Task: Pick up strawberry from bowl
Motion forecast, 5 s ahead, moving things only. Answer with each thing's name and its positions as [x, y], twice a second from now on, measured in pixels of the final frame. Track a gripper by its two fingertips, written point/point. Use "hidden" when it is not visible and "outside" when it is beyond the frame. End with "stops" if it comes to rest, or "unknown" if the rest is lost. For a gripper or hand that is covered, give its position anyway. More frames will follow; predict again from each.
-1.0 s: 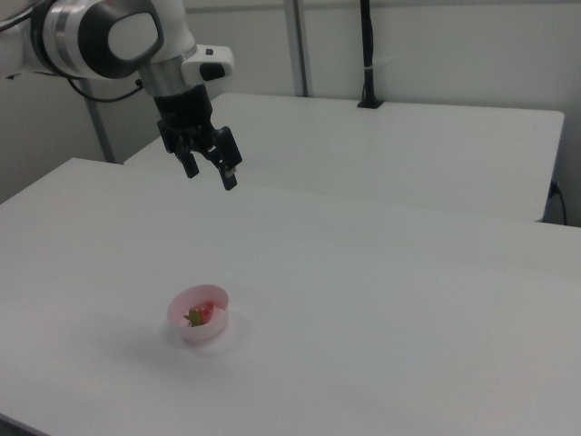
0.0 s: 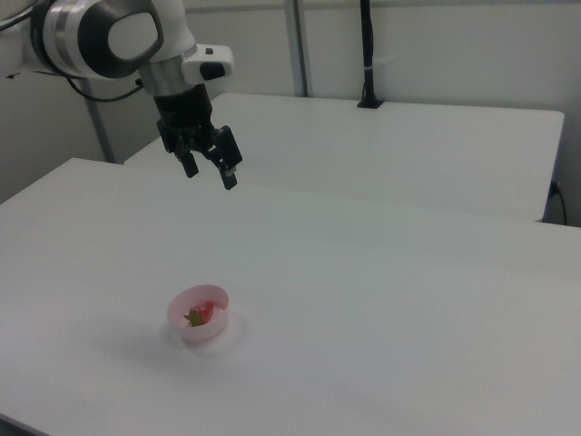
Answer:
gripper: [231, 186]/[196, 176] [218, 215]/[176, 209] [220, 275]/[186, 268] [213, 297]/[189, 291] [220, 309]/[198, 302] [217, 318]/[196, 310] [216, 315]/[199, 310] [217, 294]/[202, 289] [217, 294]/[200, 289] [217, 316]/[195, 311] [209, 324]/[189, 319]

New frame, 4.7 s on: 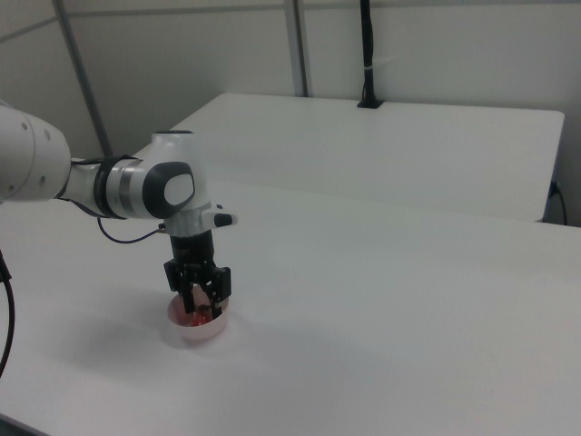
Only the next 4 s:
red strawberry: [199, 316] [195, 316] [195, 306] [213, 297] [256, 316] [299, 336] [327, 349] stops
gripper: [218, 318]/[193, 312] [206, 324]/[192, 320] [208, 314]/[194, 311] [227, 285]/[212, 282] [289, 294]/[270, 291] [334, 349]/[314, 346] [352, 342]/[311, 332] [293, 237]/[257, 223] [211, 190]/[179, 178]

